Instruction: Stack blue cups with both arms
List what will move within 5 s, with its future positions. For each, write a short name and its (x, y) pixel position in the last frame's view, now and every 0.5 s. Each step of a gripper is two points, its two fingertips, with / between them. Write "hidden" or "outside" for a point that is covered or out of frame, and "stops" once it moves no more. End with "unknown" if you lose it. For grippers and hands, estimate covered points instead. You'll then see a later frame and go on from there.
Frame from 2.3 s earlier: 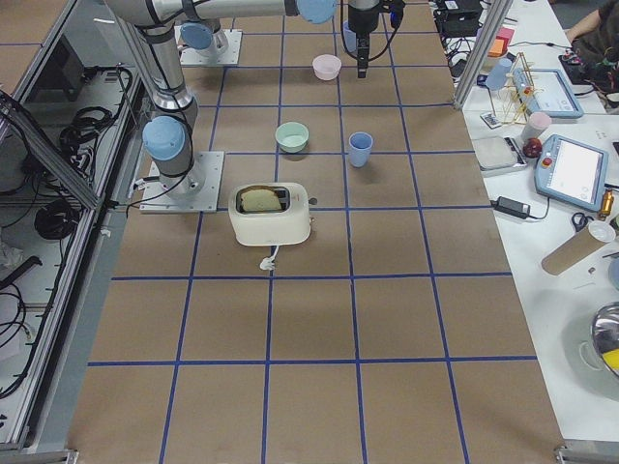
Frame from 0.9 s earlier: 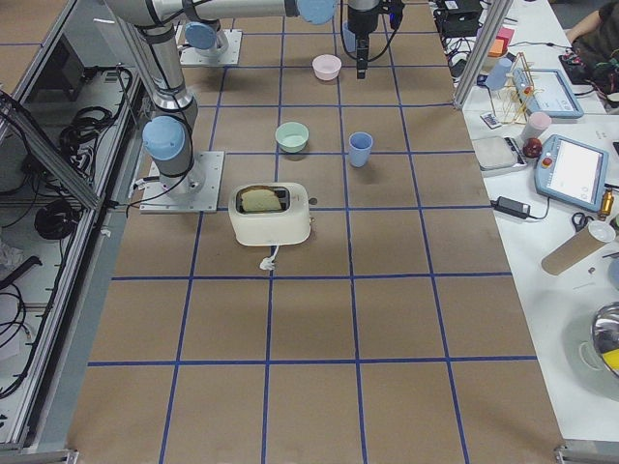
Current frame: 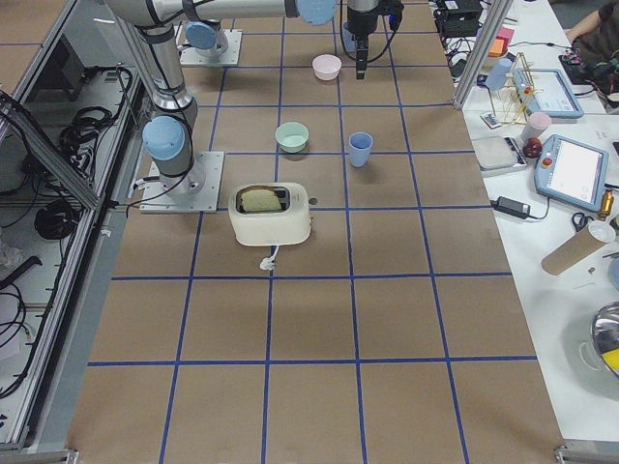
blue cup: (351, 37) (360, 47) (368, 57) (372, 74) (369, 87) (369, 90) (369, 93) hidden hidden hidden hidden
robot's left gripper: (354, 33)/(354, 39) (356, 33)/(356, 33) (371, 39)/(371, 40) (374, 74)/(375, 74) (369, 88)/(369, 89) (360, 63)/(361, 74) (345, 14)/(343, 27) outside outside outside outside
robot's right gripper: (360, 60)/(360, 79) (360, 60)/(360, 79) (360, 59)/(360, 79) (360, 60)/(360, 79) (360, 60)/(360, 79) (360, 60)/(360, 79) (363, 59)/(363, 79) (378, 77)/(377, 97) (389, 118)/(387, 139) (373, 135)/(374, 156) (362, 144)/(363, 164)

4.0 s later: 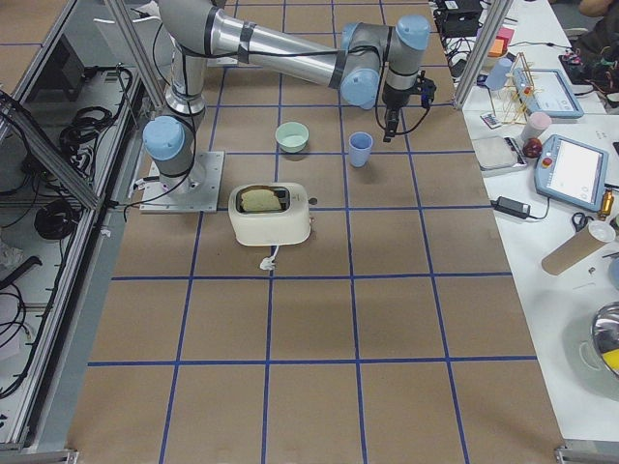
blue cup: (360, 149) (360, 149) (360, 149) (362, 146) (369, 139) (376, 100) (378, 72) stops
robot's right gripper: (388, 120)/(387, 141) (372, 136)/(373, 157) (361, 145)/(362, 165) (364, 148)/(364, 160) (372, 145)/(372, 146) (378, 100)/(378, 101) (378, 69)/(378, 70) stops

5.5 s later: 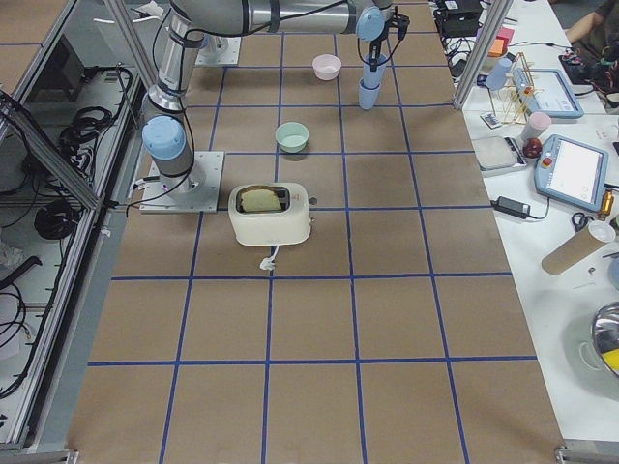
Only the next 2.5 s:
robot's right gripper: (374, 70)/(374, 71) (371, 73)/(370, 77) (380, 63)/(378, 79) (374, 76)/(378, 93) (356, 73)/(360, 91) (356, 70)/(360, 88)

